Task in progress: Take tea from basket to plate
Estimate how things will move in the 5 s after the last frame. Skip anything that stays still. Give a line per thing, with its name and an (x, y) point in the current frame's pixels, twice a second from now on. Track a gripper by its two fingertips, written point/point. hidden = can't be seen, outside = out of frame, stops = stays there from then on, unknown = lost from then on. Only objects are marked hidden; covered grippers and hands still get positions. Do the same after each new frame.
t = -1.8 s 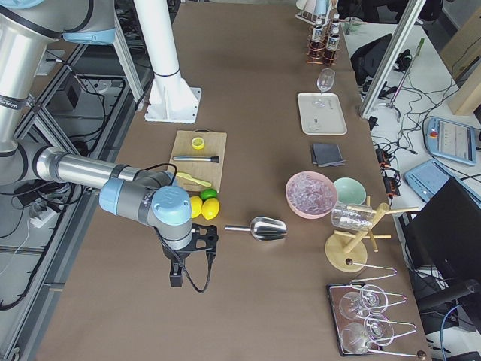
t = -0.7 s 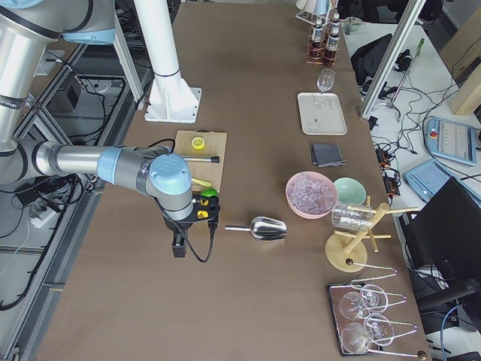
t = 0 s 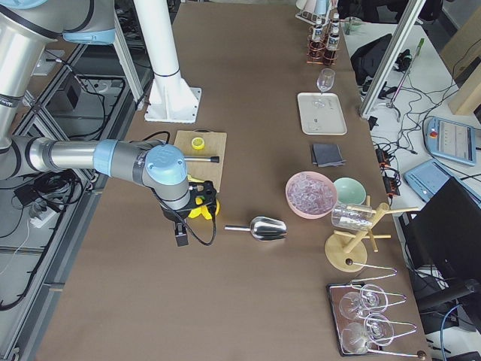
copper wire basket: (323, 42) (323, 42) (323, 42) (323, 42) (323, 42) (323, 42) (323, 42) (323, 42) (324, 39) (325, 32) (316, 29)
tea bottle with white cap: (331, 47) (331, 47) (331, 47) (331, 47) (331, 47) (331, 47) (331, 47) (331, 47) (331, 43) (333, 36) (324, 32)
tea bottle with white cap: (316, 40) (316, 40) (316, 40) (316, 40) (316, 40) (316, 40) (316, 40) (316, 40) (316, 36) (316, 28) (307, 25)
tea bottle with white cap: (331, 33) (331, 33) (331, 33) (331, 33) (331, 33) (331, 33) (331, 33) (331, 33) (332, 30) (333, 22) (324, 18)
robot's left gripper: outside outside outside outside outside/(324, 3) (339, 1)/(323, 4) (339, 3)/(323, 6) (337, 6)/(324, 8) (333, 6)/(330, 7) outside outside
robot's right gripper: (181, 215)/(184, 242) (156, 230)/(155, 257) (134, 257)/(124, 287) (130, 268)/(117, 298) (125, 276)/(110, 306) (132, 272)/(119, 302) (141, 277)/(130, 308) (141, 277)/(132, 308) (140, 275)/(130, 305) (144, 266)/(137, 296) (161, 263)/(159, 293)

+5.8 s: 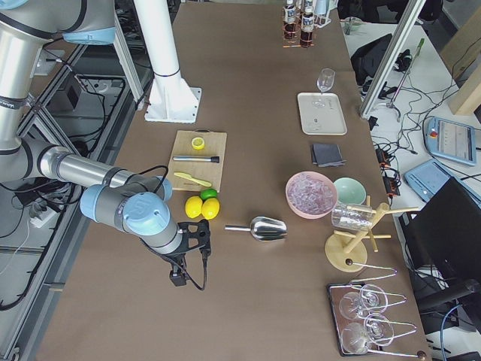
copper wire basket: (299, 25) (269, 50) (250, 76) (241, 89) (239, 93) (240, 93) stops
tea bottle with white cap: (307, 27) (279, 57) (259, 84) (250, 96) (250, 99) (251, 99) stops
tea bottle with white cap: (289, 20) (262, 45) (243, 70) (234, 83) (232, 87) (233, 88) (234, 89) stops
tea bottle with white cap: (307, 13) (282, 39) (262, 64) (252, 77) (249, 80) stops
robot's left gripper: outside (283, 10)/(279, 11) (258, 38)/(254, 39) (247, 50)/(242, 50) (246, 50)/(242, 50) (246, 51)/(242, 51) (247, 53)/(242, 54) stops
robot's right gripper: (186, 248)/(187, 278) (207, 234)/(208, 263) (231, 210)/(232, 237) (248, 188)/(247, 214) (255, 176)/(251, 199) (273, 143)/(265, 163) (281, 114)/(271, 130) (283, 95)/(273, 108) (274, 87)/(265, 100) (267, 83)/(259, 95) (261, 84)/(256, 93)

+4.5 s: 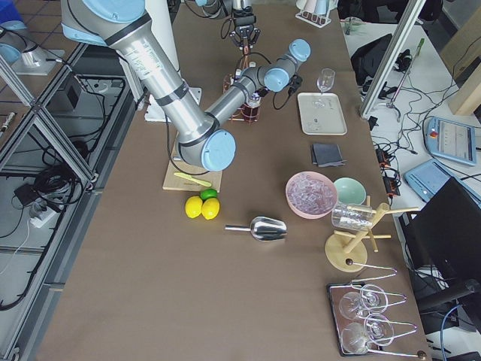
copper wire basket: (243, 96) (243, 95) (244, 94) (244, 94) (248, 94) (252, 94) (254, 95) (256, 92) (259, 90) (261, 84) (266, 72)
tea bottle with white cap: (253, 100) (254, 100) (255, 99) (256, 98) (258, 96) (261, 92) (265, 86) (279, 85) (292, 83) (306, 87) (316, 100)
tea bottle with white cap: (236, 91) (236, 90) (237, 90) (238, 89) (240, 89) (243, 89) (245, 89) (248, 87) (250, 84) (253, 78) (260, 65)
tea bottle with white cap: (251, 83) (251, 82) (252, 82) (252, 81) (253, 81) (255, 81) (257, 81) (260, 79) (263, 77) (267, 71) (274, 58)
robot's left gripper: (248, 56)/(244, 57) (249, 56)/(244, 57) (250, 55)/(245, 56) (250, 55)/(245, 56) (250, 56)/(246, 56) (251, 55)/(246, 56) (251, 56)/(246, 57) (253, 56)/(248, 56) (257, 54)/(252, 55) (266, 43)/(261, 44) (271, 28)/(267, 29)
robot's right gripper: (267, 83)/(259, 96) (262, 84)/(256, 93) (260, 82)/(254, 92) (258, 82)/(252, 91) (257, 83)/(254, 88) (258, 81)/(255, 86) (262, 70)/(259, 75) (270, 57)/(266, 63) (285, 53)/(281, 58) (307, 67)/(303, 72) (314, 82)/(311, 87)

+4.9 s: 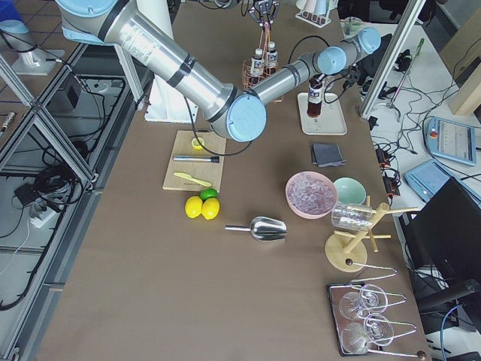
copper wire basket: (262, 76) (273, 61) (287, 49) (300, 38) (313, 27) (316, 25) (318, 29) (321, 33) (322, 35) (323, 37) (324, 38)
tea bottle with white cap: (315, 98) (319, 107) (320, 108) (320, 109) (321, 109) (324, 108) stops
tea bottle with white cap: (256, 69) (267, 55) (280, 44) (294, 34) (307, 24) (310, 23) (312, 26) (315, 29) (316, 31) (317, 32) (319, 34)
tea bottle with white cap: (271, 62) (282, 49) (294, 38) (305, 27) (316, 17) (320, 16) (323, 19) (326, 23) (328, 25) (329, 27) (331, 29)
robot's left gripper: (269, 32)/(265, 34) (280, 18)/(275, 20) (293, 2)/(289, 4) outside outside outside outside outside outside stops
robot's right gripper: (314, 78)/(310, 83) (318, 88)/(314, 93) (320, 92)/(317, 96) (319, 92)/(317, 97) (318, 92)/(316, 97) (319, 90)/(315, 98) (320, 87)/(315, 97) (314, 85)/(309, 95) (309, 91)/(304, 104) (297, 105)/(296, 120) (274, 137)/(277, 154)

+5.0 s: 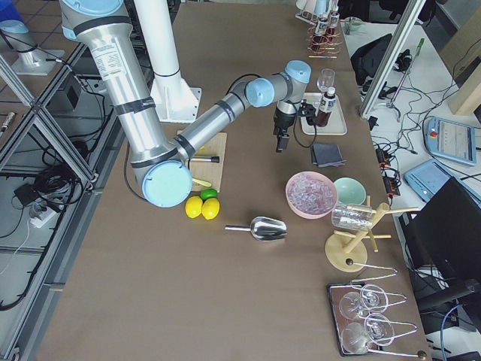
robot's left gripper: outside/(332, 1) (333, 1)/(330, 3) (333, 2)/(329, 4) (333, 3)/(329, 5) (333, 3)/(329, 5) (336, 1)/(324, 5) outside/(323, 4) outside outside outside outside
robot's right gripper: (274, 137)/(277, 153) (250, 177)/(253, 197) (232, 211)/(234, 235) (216, 223)/(213, 250) (205, 224)/(207, 251) (206, 225)/(208, 252) (204, 229)/(206, 256) (198, 235)/(199, 262) (196, 239)/(197, 267) stops

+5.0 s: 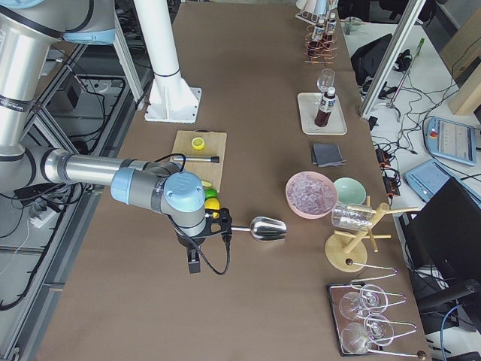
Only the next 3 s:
robot's left gripper: outside outside outside/(278, 2) outside stops

